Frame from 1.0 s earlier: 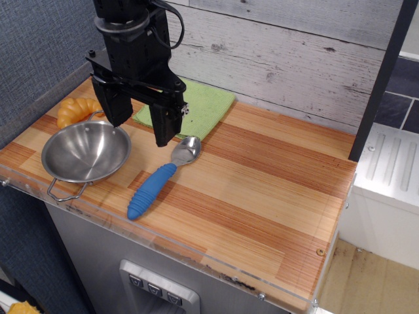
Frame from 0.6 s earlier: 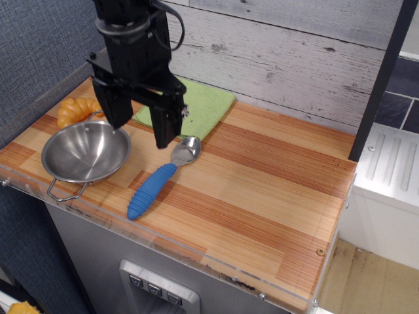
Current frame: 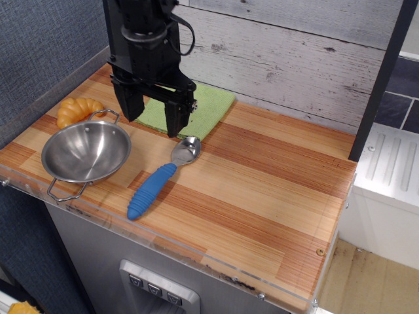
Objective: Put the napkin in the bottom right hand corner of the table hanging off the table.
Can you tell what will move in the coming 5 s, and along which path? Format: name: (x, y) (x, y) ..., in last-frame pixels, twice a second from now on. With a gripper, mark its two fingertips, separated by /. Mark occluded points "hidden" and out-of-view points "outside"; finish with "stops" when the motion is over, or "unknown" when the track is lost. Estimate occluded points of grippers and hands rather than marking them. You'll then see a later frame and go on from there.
green cloth napkin: (187, 107) (187, 107) (187, 107) (200, 110) (257, 124) (277, 143) (274, 164) (286, 163) (313, 173) (312, 231) (312, 232)
black robot gripper: (131, 120)/(173, 137) (143, 123)/(185, 136) (151, 128)/(191, 137) (168, 127)/(205, 139) (236, 132)/(270, 155) (250, 153)/(288, 176) (241, 180)/(288, 196) (243, 132)/(291, 153) (248, 88)/(299, 114) (216, 83)/(266, 106) (192, 75)/(243, 93)

